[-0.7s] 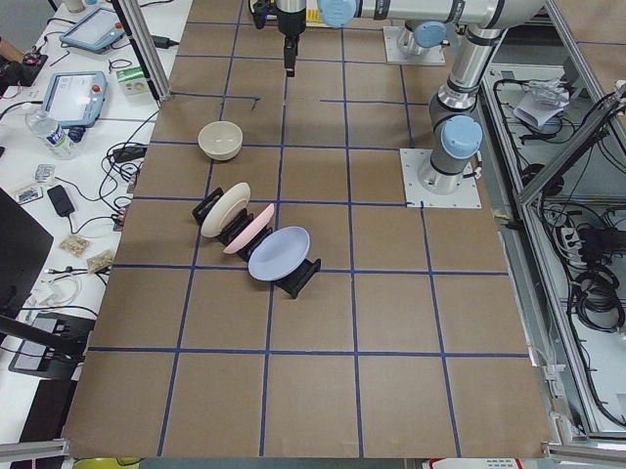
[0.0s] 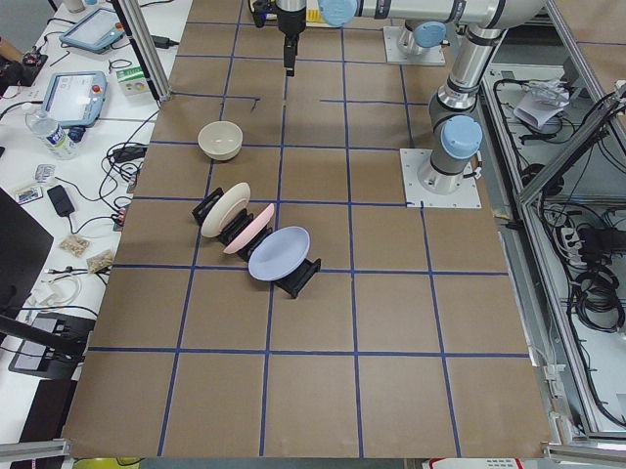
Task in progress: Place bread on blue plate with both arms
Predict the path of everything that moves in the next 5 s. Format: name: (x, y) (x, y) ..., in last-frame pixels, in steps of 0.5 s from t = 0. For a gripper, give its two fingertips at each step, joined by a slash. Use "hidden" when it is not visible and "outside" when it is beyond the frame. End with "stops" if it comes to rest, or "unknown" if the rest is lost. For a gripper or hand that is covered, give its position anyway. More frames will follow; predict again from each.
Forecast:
blue plate: (279, 253) (279, 253) (279, 253) (279, 253) (279, 253) (279, 253) (281, 254) (285, 256) (294, 250) (313, 225) (312, 182)
left gripper (near arm): (291, 76)/(291, 73) (293, 122)/(295, 118) (296, 167)/(300, 162) (298, 213)/(305, 207) (298, 240)/(305, 234) (297, 266)/(305, 260) (298, 278)/(306, 272) (301, 276)/(306, 272) (306, 269)/(311, 266) (317, 250)/(322, 247) (311, 208)/(316, 206)

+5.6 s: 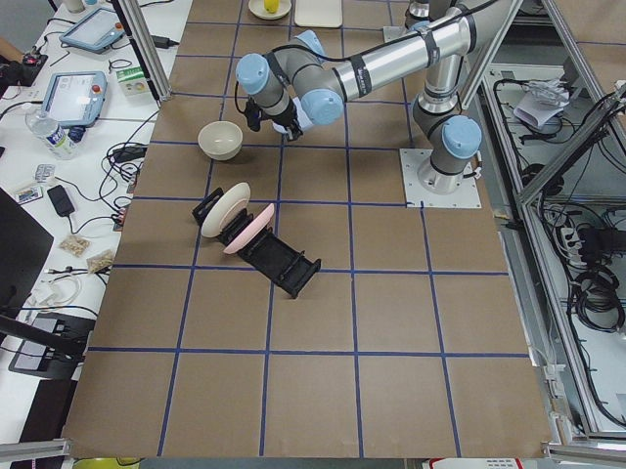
blue plate: (295, 114) (292, 104) (290, 96) stops
yellow ridged bread: hidden hidden (288, 19) (284, 44) (285, 67) (293, 86) (296, 97) stops
left gripper (near arm): (292, 140)/(297, 138) (289, 127)/(293, 125) (286, 119)/(289, 117) (285, 123)/(287, 119) (286, 118)/(287, 113) (291, 102)/(291, 96) (297, 84)/(297, 79) (303, 72)/(303, 67) (304, 70)/(304, 65) stops
right gripper (far arm): outside outside (284, 23)/(285, 17) (281, 47)/(281, 41) (282, 69)/(282, 63) (289, 88)/(289, 82) (292, 99)/(292, 93) (290, 89)/(290, 83) (285, 61)/(285, 55) (281, 32)/(281, 27) (278, 15)/(278, 10)

